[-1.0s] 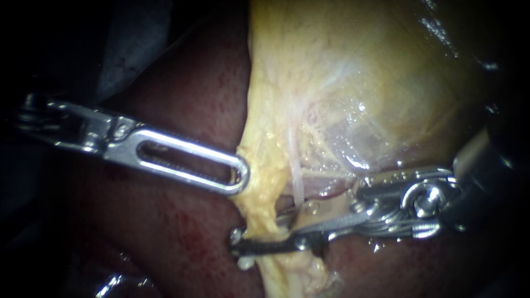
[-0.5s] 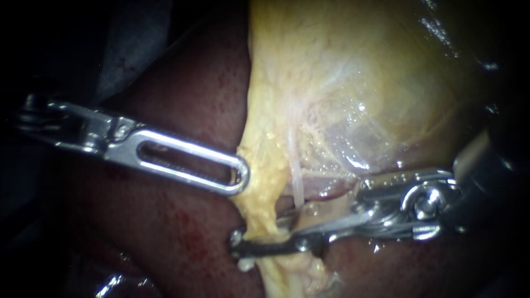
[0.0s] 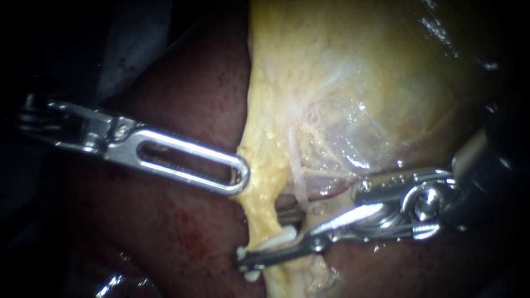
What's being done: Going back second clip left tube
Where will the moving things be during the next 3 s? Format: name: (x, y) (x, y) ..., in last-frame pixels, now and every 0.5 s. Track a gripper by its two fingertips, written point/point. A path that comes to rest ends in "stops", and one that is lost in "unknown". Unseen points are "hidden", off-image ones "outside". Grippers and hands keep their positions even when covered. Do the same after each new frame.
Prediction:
white surgical clip: (272, 260) (269, 255) (269, 253) (270, 252) (275, 254) (283, 256) (291, 258)
white surgical clip: (267, 246) (264, 242) (263, 240) (263, 240) (269, 241) (279, 243) (288, 245)
gallbladder with yellow duct: (351, 103) (351, 103) (351, 103) (351, 103) (354, 104) (359, 104) (364, 105)
left gripper: (248, 177)/(243, 178) (250, 177)/(244, 178) (250, 178)/(244, 178) (250, 178)/(244, 179) (261, 178)/(255, 180) (280, 179)/(274, 181) (299, 180)/(292, 182)
right gripper: (248, 222)/(240, 266) (233, 221)/(226, 265) (258, 210)/(244, 259) (314, 180)/(305, 229) (348, 157)/(347, 205) (367, 145)/(367, 193) (386, 132)/(387, 181)

